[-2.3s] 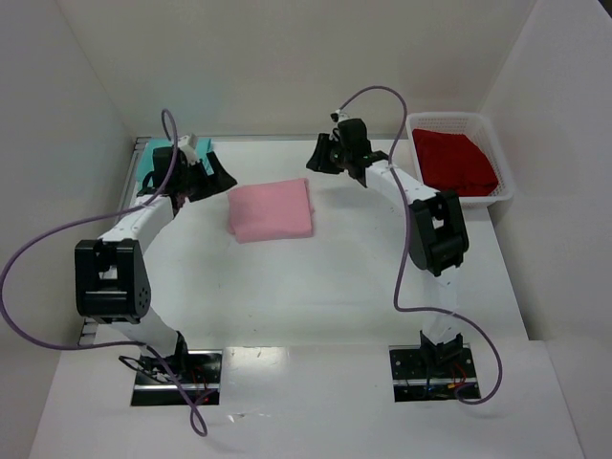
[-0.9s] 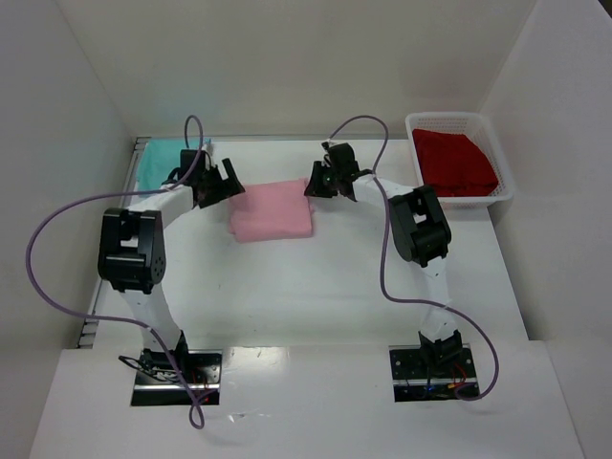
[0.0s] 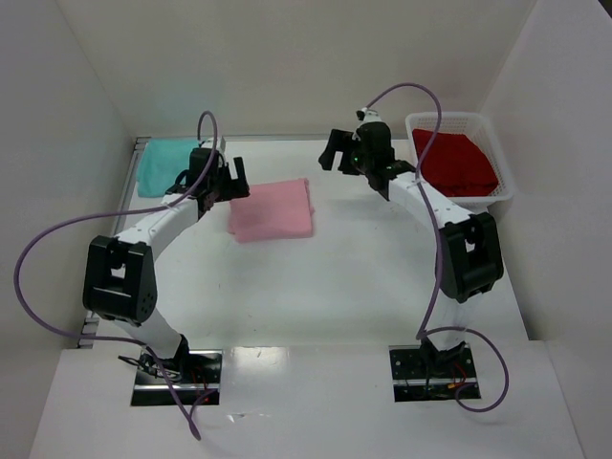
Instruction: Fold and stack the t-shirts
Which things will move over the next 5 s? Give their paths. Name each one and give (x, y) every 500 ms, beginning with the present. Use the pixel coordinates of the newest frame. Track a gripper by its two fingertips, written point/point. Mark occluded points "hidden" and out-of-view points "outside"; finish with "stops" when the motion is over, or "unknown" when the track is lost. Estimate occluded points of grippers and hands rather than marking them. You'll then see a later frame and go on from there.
robot's left gripper: (220, 192)/(248, 188) (195, 185)/(224, 180) (229, 199)/(252, 195) (222, 214)/(244, 206) (232, 203)/(236, 201) (250, 222)/(250, 222) (247, 229)/(247, 229) (244, 234)/(244, 234) (244, 235)/(244, 235) (241, 237)/(242, 236) (214, 193)/(241, 185)
robot's right gripper: (321, 159)/(348, 163) (345, 158)/(371, 165) (326, 164)/(346, 168) (291, 167)/(305, 169) (261, 171)/(261, 171) (235, 177)/(235, 177) (240, 195)/(240, 195) (243, 195)/(243, 195) (247, 191)/(247, 191) (251, 180)/(251, 180) (265, 148)/(266, 148)

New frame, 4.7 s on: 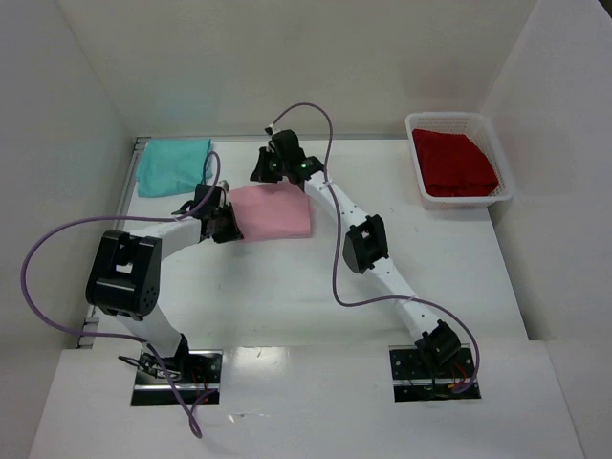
pink folded t-shirt: (271, 210) (271, 210) (271, 210) (271, 210) (271, 210) (271, 210) (272, 211) (270, 210) (257, 202) (236, 188) (215, 174)
robot's left gripper: (241, 237)/(242, 236) (214, 193)/(241, 185) (215, 207)/(240, 200) (216, 213)/(239, 206) (228, 213)/(248, 205) (234, 211)/(252, 206) (245, 216)/(255, 213) (245, 216)/(245, 216) (220, 178)/(220, 178) (202, 166)/(202, 166) (178, 154)/(178, 154)
robot's right gripper: (251, 179)/(251, 179) (265, 148)/(266, 148) (287, 159)/(301, 158) (300, 159)/(327, 157) (297, 180)/(322, 178) (294, 197)/(317, 195) (294, 198)/(317, 197) (298, 187)/(322, 186) (302, 184)/(326, 182) (309, 180)/(334, 179) (310, 178)/(335, 177)

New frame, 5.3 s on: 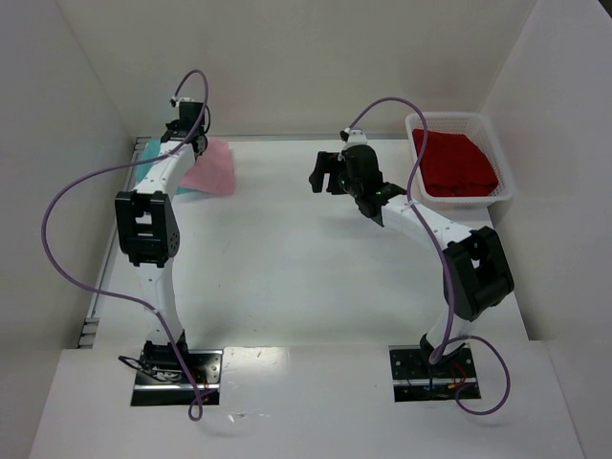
pink folded t-shirt: (205, 166) (195, 160) (186, 154) (176, 147) (177, 158) (175, 162) stops
robot's left gripper: (178, 153)/(178, 153) (155, 143)/(155, 143) (156, 120)/(156, 120) (150, 138)/(150, 138) (145, 158)/(155, 155) (132, 170)/(159, 162) (149, 140)/(177, 131) (173, 175)/(198, 167) (161, 165)/(187, 156) (144, 177)/(169, 164) (143, 174)/(168, 161)

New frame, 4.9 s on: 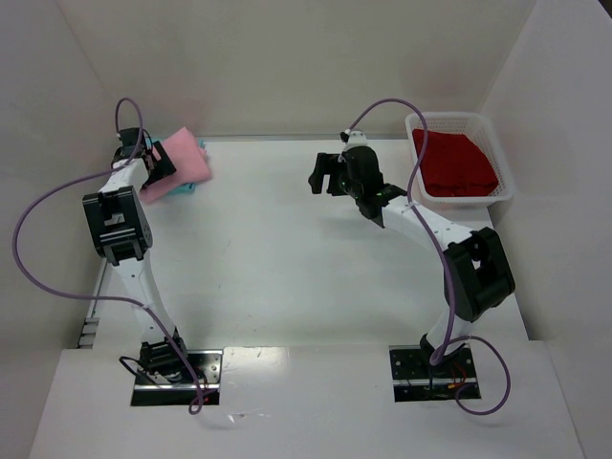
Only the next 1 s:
robot's left gripper: (147, 185)/(171, 173) (138, 149)/(164, 136) (206, 164)/(234, 158)
robot's right gripper: (310, 179)/(336, 178) (319, 168)/(347, 169) (380, 132)/(409, 142)

